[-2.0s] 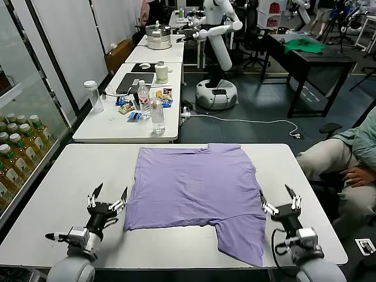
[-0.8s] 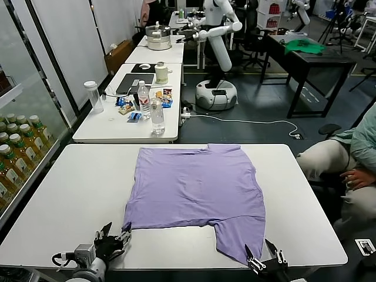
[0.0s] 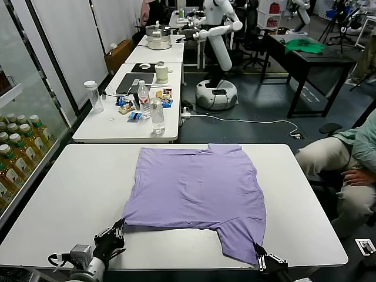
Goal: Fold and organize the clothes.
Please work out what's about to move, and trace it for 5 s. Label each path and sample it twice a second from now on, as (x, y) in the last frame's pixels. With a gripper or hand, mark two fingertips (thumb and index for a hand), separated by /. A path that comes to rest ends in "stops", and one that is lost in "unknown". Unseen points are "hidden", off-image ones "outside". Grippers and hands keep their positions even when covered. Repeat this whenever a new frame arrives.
purple T-shirt: (200, 193) (196, 203) (195, 193) (193, 186) (193, 185) (193, 184) (193, 184) (193, 186) (186, 203) (183, 211) (183, 211)
human hand on the right: (351, 169)/(341, 173) (350, 169)/(340, 174) (350, 169)/(340, 174) (350, 169)/(340, 174) (350, 169)/(340, 173) (350, 169)/(340, 173) (349, 169)/(340, 173) (349, 168)/(340, 173) (348, 167)/(338, 172) (348, 166)/(338, 171) (347, 162)/(336, 166)
robot's left gripper: (121, 223)/(122, 223) (113, 231)/(114, 232) (118, 205)/(120, 205) (123, 193)/(124, 193) (116, 189)/(123, 189) (110, 200)/(130, 202) (116, 210)/(131, 211) (124, 214)/(126, 214) (105, 233)/(107, 234) (88, 213)/(104, 215) (98, 185)/(120, 189)
robot's right gripper: (256, 246)/(255, 247) (253, 230)/(251, 231) (249, 205)/(247, 206) (249, 192)/(248, 192) (255, 190)/(245, 192) (265, 208)/(244, 211) (258, 213)/(250, 214) (258, 216)/(257, 216) (259, 234)/(256, 235) (267, 205)/(250, 208) (251, 166)/(230, 168)

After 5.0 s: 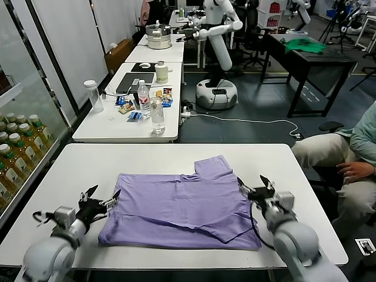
purple T-shirt: (183, 211) (183, 211) (183, 211) (183, 210) (181, 207) (179, 210) (178, 216) (178, 218) (178, 218) (178, 218) (166, 217)
human hand on the left: outside outside outside (375, 157)/(372, 164) (352, 157)/(346, 162) (354, 155)/(349, 161) (353, 154)/(347, 160) (347, 154)/(342, 159) (346, 155)/(341, 159) (349, 155)/(343, 159) (347, 157)/(340, 162)
human hand on the right: (347, 162)/(336, 166) (346, 163)/(335, 167) (345, 163)/(335, 167) (346, 162)/(337, 166) (349, 160)/(339, 169) (351, 156)/(345, 165) (351, 157)/(344, 165) (351, 158)/(342, 164) (350, 158)/(340, 162) (349, 157)/(338, 160) (352, 158)/(341, 161)
robot's left gripper: (98, 185)/(120, 189) (106, 176)/(126, 179) (107, 174)/(126, 176) (115, 176)/(124, 178) (116, 175)/(117, 175) (115, 183)/(116, 184) (112, 196)/(113, 196) (102, 200)/(112, 202) (99, 209)/(121, 210) (109, 217)/(121, 215) (105, 211)/(107, 211)
robot's right gripper: (251, 166)/(230, 168) (235, 155)/(216, 155) (228, 159)/(211, 159) (221, 159)/(215, 159) (224, 155)/(222, 155) (232, 171)/(231, 172) (234, 187)/(233, 188) (245, 191)/(232, 194) (250, 195)/(226, 200) stops

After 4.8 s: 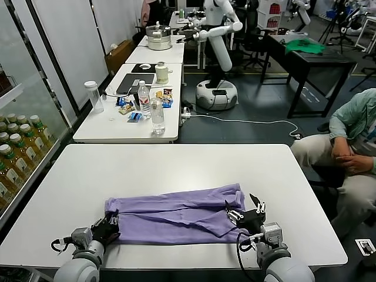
purple T-shirt: (178, 218) (149, 216) (120, 214) (141, 212) (146, 213) (147, 213) (147, 213) (145, 213) (99, 211) (96, 207) (149, 216)
human hand on the left: (350, 155)/(344, 160) (341, 159)/(334, 166) (332, 163)/(325, 172) (356, 200)/(351, 211) (367, 217)/(363, 227) (371, 233)/(367, 246) (374, 248)/(371, 262) outside outside outside outside
human hand on the right: (348, 156)/(336, 159) (358, 160)/(349, 164) (368, 165)/(361, 169) outside (374, 204)/(370, 207) outside outside outside outside outside outside
robot's left gripper: (113, 215)/(117, 215) (66, 203)/(68, 203) (70, 191)/(72, 191) (141, 190)/(142, 190) (164, 185)/(173, 186) (117, 198)/(140, 198) (102, 216)/(122, 215) (114, 214)/(120, 213) (68, 198)/(70, 198) (100, 193)/(102, 193) (177, 202)/(189, 206)
robot's right gripper: (251, 196)/(226, 202) (254, 190)/(229, 197) (260, 188)/(235, 194) (262, 190)/(237, 196) (263, 193)/(238, 198) (267, 189)/(241, 193) (274, 187)/(248, 190) (276, 185)/(250, 189) (271, 177)/(246, 180) (285, 183)/(260, 184) (295, 187)/(268, 189)

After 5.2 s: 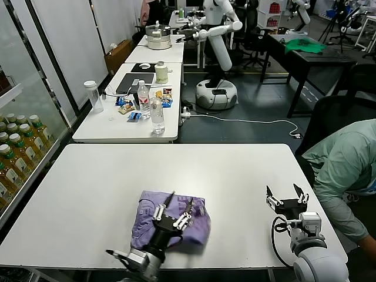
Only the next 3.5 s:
purple T-shirt: (170, 220) (171, 221) (172, 222) (174, 220) (182, 216) (192, 216) stops
human hand on the left: outside outside (373, 259)/(370, 275) (371, 259)/(364, 277) (369, 259)/(362, 278) (371, 274)/(365, 281) outside (370, 264)/(365, 276)
robot's left gripper: (173, 195)/(190, 201) (104, 188)/(131, 192) (79, 191)/(106, 192) (76, 194)/(104, 194) (79, 195)/(107, 195) (82, 195)/(110, 196) (81, 192)/(109, 193) (87, 195)/(114, 197)
robot's right gripper: (293, 185)/(266, 187) (257, 192)/(232, 196) (216, 209)/(194, 214) (203, 214)/(192, 216) (207, 205)/(206, 205) (226, 194)/(217, 195) (259, 172)/(236, 176) (267, 167)/(243, 173)

